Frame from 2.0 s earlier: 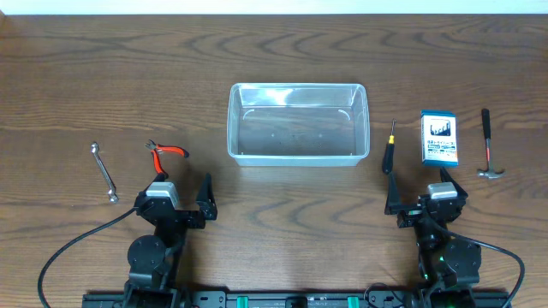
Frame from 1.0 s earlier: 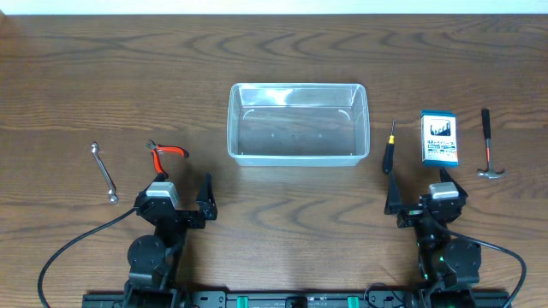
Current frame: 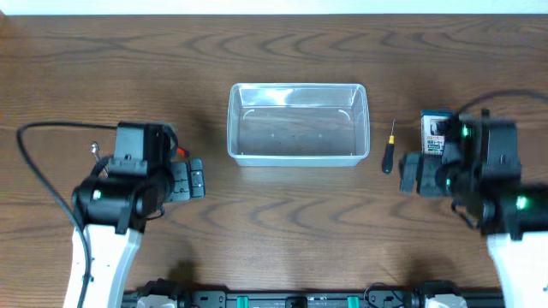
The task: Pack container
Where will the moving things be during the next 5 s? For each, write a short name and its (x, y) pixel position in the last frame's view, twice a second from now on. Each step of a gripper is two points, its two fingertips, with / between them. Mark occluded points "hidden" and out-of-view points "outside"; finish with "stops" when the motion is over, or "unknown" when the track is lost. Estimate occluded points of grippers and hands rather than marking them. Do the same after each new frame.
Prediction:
black and yellow screwdriver: (390, 149) (390, 149) (390, 149) (390, 149) (390, 149) (390, 149) (390, 149) (390, 149) (390, 149) (389, 147) (374, 138)
robot's right gripper: (401, 163)/(450, 166) (390, 148)/(436, 153) (375, 143)/(414, 149) (373, 143)/(411, 150) (372, 145)/(409, 152) (380, 147)/(402, 151) (386, 149)/(395, 150) (389, 150)/(392, 150) (389, 149)/(392, 150) (389, 148)/(392, 149) (390, 130)/(394, 131)

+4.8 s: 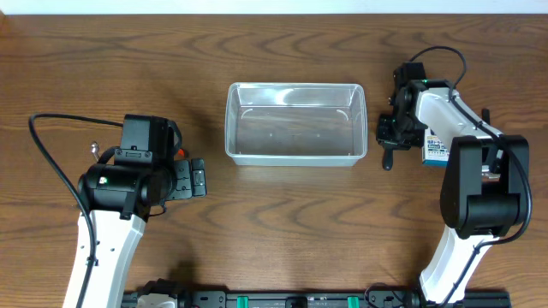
black and yellow screwdriver: (389, 145) (351, 126) (313, 107) (302, 139) (301, 147) stops
robot's right gripper: (389, 145)/(392, 146) (388, 73)/(392, 73) (312, 114)/(313, 110) (305, 143)/(305, 140) (302, 161)/(309, 131) (317, 78)/(350, 49) (472, 89)/(522, 104) (435, 125)/(477, 131) (422, 142)/(461, 146) (415, 147)/(453, 147) (417, 146)/(451, 146)

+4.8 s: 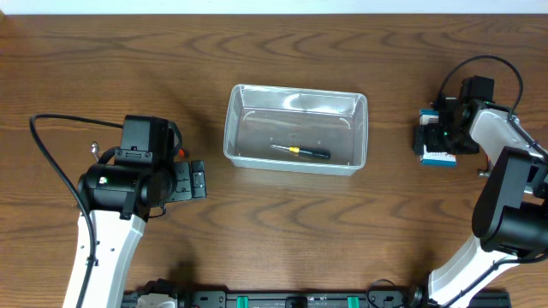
blue and white box: (438, 138) (435, 137) (435, 137) (353, 96) (300, 97) (295, 136) (299, 134) stops
robot's right gripper: (415, 147)/(453, 146) (420, 146)/(448, 146) (421, 145)/(448, 146) (391, 81)/(422, 72) (302, 135)/(309, 107) (304, 149)/(310, 124) (308, 154)/(318, 119) (413, 71)/(464, 53) (487, 128)/(536, 135) (470, 152)/(511, 159) (469, 149)/(510, 154)

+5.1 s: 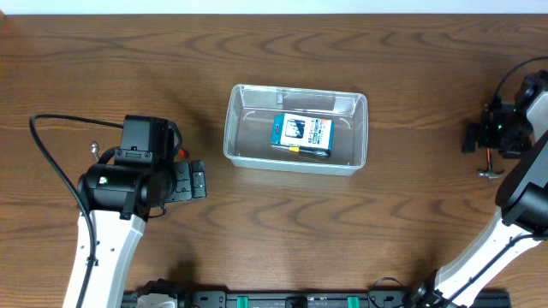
small claw hammer: (489, 145) (489, 145) (483, 145) (481, 145) (482, 145) (479, 130) (429, 110) (317, 117) (297, 138) (296, 145) (296, 148)
robot's left gripper: (151, 182)/(198, 179) (151, 182)/(198, 179) (151, 182)/(198, 179) (151, 182)/(198, 179) (151, 182)/(198, 179) (151, 182)/(198, 179) (151, 182)/(198, 179) (151, 182)/(198, 179) (151, 182)/(198, 179) (149, 182)/(196, 179) (113, 160)/(157, 138)
robot's right gripper: (467, 151)/(507, 157) (470, 150)/(497, 155) (480, 152)/(489, 154) (481, 152)/(487, 153) (483, 153)/(485, 153) (481, 153)/(483, 153) (427, 65)/(428, 65) (302, 119)/(303, 118) (306, 144)/(307, 140) (304, 146)/(310, 118) (433, 52)/(487, 33)

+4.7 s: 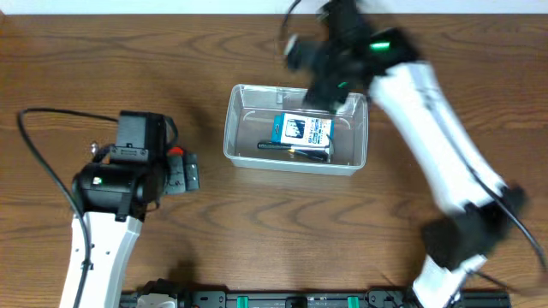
red-handled pliers: (164, 157) (164, 157) (164, 157) (164, 157) (164, 157) (164, 157) (163, 157) (160, 158) (157, 150) (170, 129) (232, 105)
robot's left gripper: (137, 171)/(186, 167) (118, 168)/(158, 147) (138, 168)/(175, 154) (135, 173)/(172, 160) (134, 168)/(171, 159) (134, 168)/(171, 160) (138, 166)/(167, 160) (148, 164)/(156, 162) (151, 163)/(152, 163) (150, 115)/(151, 115) (245, 93)/(246, 94)
robot's right gripper: (317, 93)/(338, 51) (455, 70)/(506, 65) (454, 74)/(504, 72) stops

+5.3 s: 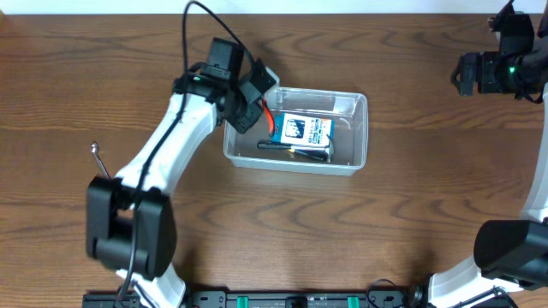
clear plastic container: (295, 129) (287, 129) stops
black and yellow screwdriver: (301, 153) (292, 152) stops
red-handled pliers: (258, 115) (253, 133) stops
robot's left gripper: (252, 112)/(252, 112) (245, 123)/(259, 136) (231, 108)/(250, 126) (50, 126)/(107, 117) (56, 172)/(98, 153) (88, 181)/(126, 165) (92, 179)/(128, 163) (92, 179)/(129, 163) (101, 175)/(120, 167) (108, 172)/(112, 171) (109, 172)/(110, 171)

